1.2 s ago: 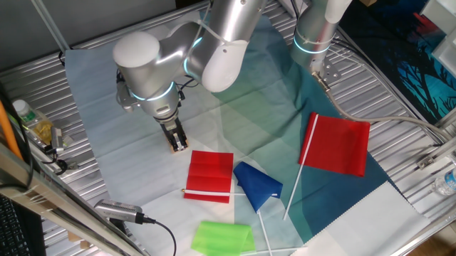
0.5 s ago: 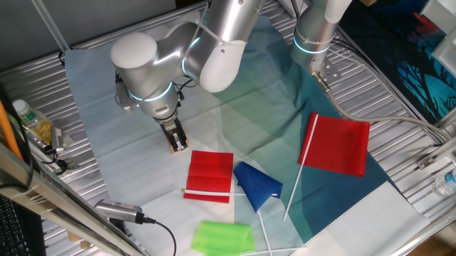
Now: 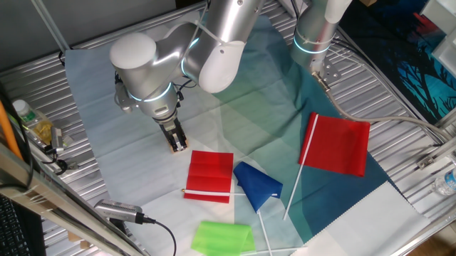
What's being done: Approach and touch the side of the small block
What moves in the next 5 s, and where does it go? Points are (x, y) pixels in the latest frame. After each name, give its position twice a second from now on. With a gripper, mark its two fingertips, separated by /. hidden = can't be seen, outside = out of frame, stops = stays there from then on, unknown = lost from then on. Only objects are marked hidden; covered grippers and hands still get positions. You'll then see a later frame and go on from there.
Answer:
gripper: (182, 150)/(182, 150) (182, 150)/(182, 150) (182, 150)/(182, 150) (183, 149)/(183, 149) (186, 151)/(186, 151) (181, 153)/(181, 153) (177, 152)/(177, 152) (183, 148)/(183, 148) (195, 138)/(195, 138) (199, 133)/(199, 133) (198, 134)/(198, 134)

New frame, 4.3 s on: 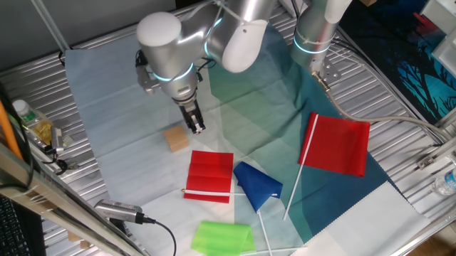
gripper: (199, 133)/(199, 133) (198, 134)/(198, 134) (199, 133)/(199, 133) (199, 133)/(199, 133) (195, 133)/(195, 133) (191, 133)/(191, 133) (189, 134)/(189, 134) (185, 134)/(185, 134) (186, 134)/(186, 134) (186, 133)/(186, 133) (187, 127)/(187, 127)

